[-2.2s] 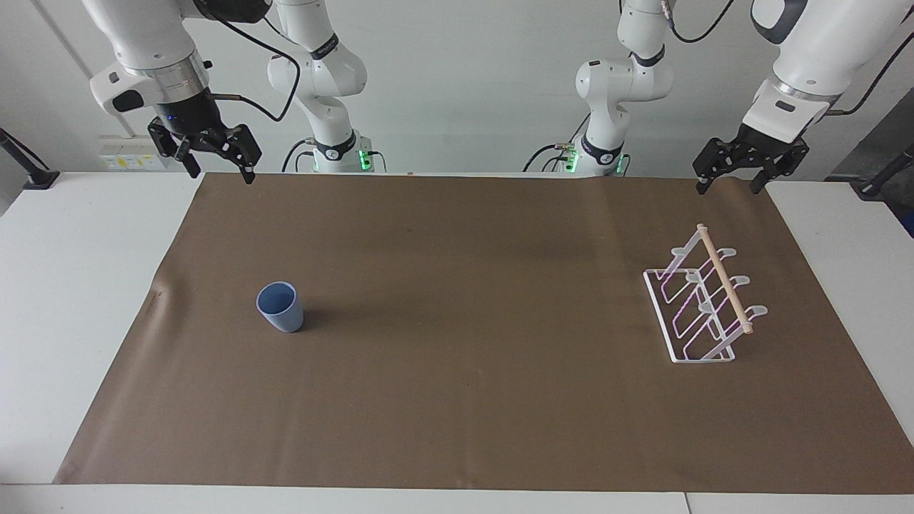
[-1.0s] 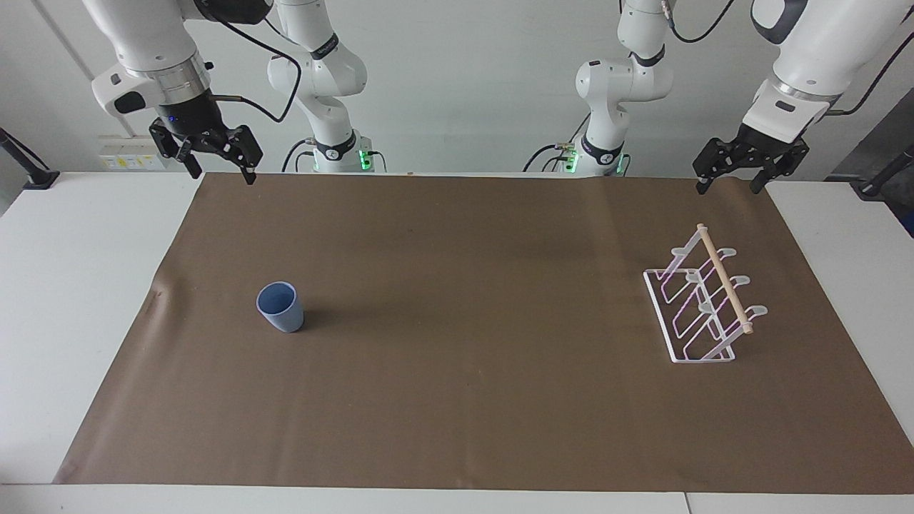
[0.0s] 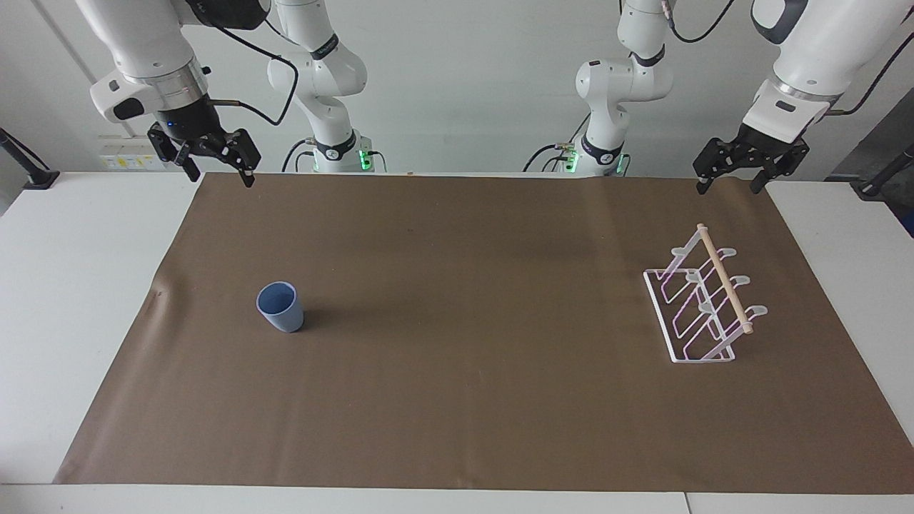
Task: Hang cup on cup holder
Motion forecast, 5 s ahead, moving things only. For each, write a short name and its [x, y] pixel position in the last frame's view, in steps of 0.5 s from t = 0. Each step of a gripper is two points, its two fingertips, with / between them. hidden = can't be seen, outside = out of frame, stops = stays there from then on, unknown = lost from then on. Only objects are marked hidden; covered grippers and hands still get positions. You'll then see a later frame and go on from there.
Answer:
blue cup: [281, 307] [281, 307] [281, 307] [281, 307] [281, 307] [282, 307] [287, 305] [311, 295] [348, 276] [387, 248] [403, 239]
robot's right gripper: [198, 178]/[248, 183] [191, 228]/[242, 230] [207, 296]/[256, 293] [232, 308]/[276, 302] [237, 310]/[280, 303] [254, 311]/[268, 308] [264, 309]/[266, 309] [288, 299]/[290, 298] [331, 281]/[333, 280] [368, 259]/[369, 258] [404, 238]/[405, 236]

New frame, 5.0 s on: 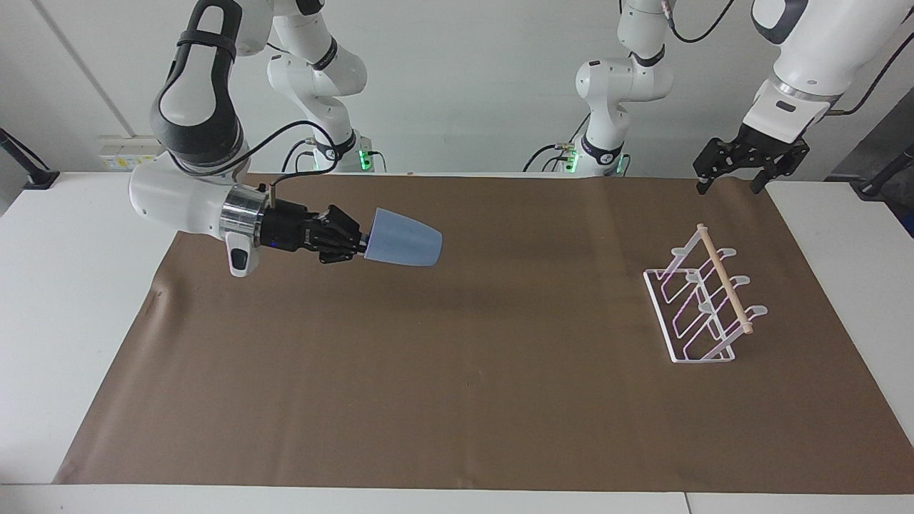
blue cup: [403, 238] [450, 220] [482, 218] [496, 216] [500, 214] [500, 214] [499, 215] [496, 217] stops
robot's left gripper: [699, 190]/[749, 189] [665, 185]/[712, 185] [618, 186]/[651, 179] [586, 216]/[596, 191] [562, 224]/[556, 189] [542, 236]/[527, 195] [518, 242]/[505, 201] [518, 246]/[504, 204] [512, 247]/[500, 207] stops
robot's right gripper: [405, 238]/[405, 236] [442, 232]/[442, 231] [469, 228]/[469, 227] [477, 227]/[477, 226] stops

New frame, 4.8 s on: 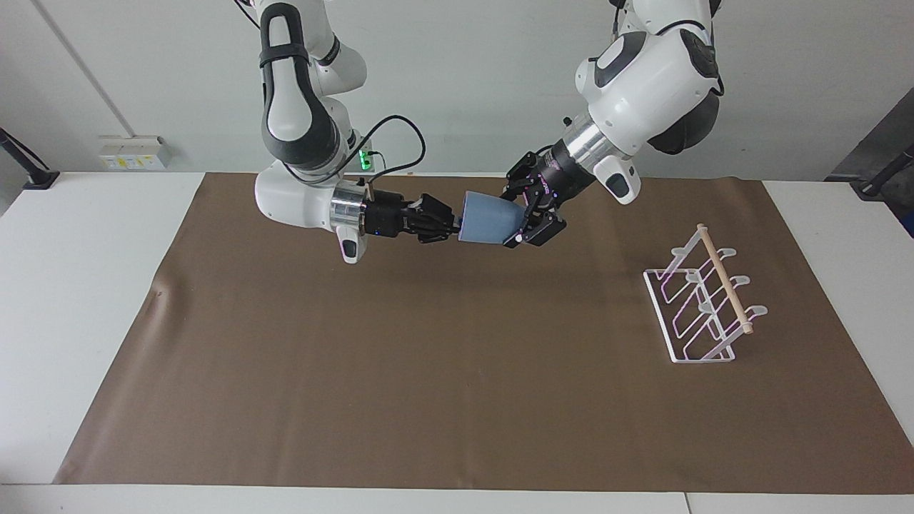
blue cup: [493, 220] [497, 226] [501, 230] [518, 245] [569, 259] [645, 269] [694, 278] [721, 295] [722, 302] [706, 316] [691, 324]
robot's left gripper: [509, 244]/[499, 210] [513, 247]/[503, 214] [518, 250]/[507, 218] [537, 264]/[527, 234] [584, 277]/[581, 250] [658, 282]/[656, 255] [724, 291]/[722, 264] [741, 307]/[739, 280] [736, 316]/[737, 289] [729, 316]/[730, 288] [723, 313]/[726, 280]
robot's right gripper: [476, 229]/[477, 228] [477, 228]/[480, 217] [474, 230]/[478, 215] [431, 251]/[443, 233] [372, 264]/[405, 247] [305, 267]/[350, 260] [234, 235]/[285, 234] [201, 182]/[252, 185] [197, 188]/[250, 191] [209, 186]/[259, 190] [210, 187]/[260, 191]

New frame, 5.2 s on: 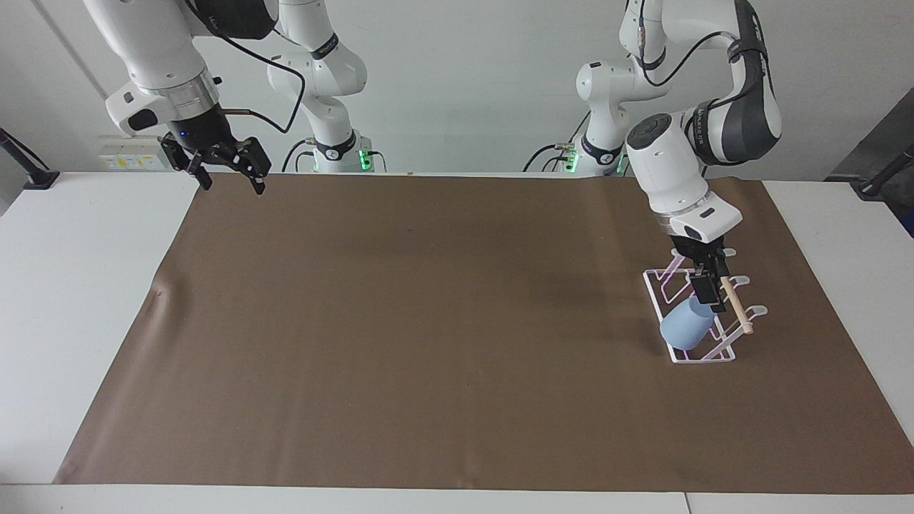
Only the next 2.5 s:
robot's left gripper: [724, 308]/[727, 275] [705, 293]/[718, 262] [685, 265]/[721, 244] [705, 220]/[752, 216] [701, 205]/[749, 203] [698, 200]/[747, 201]

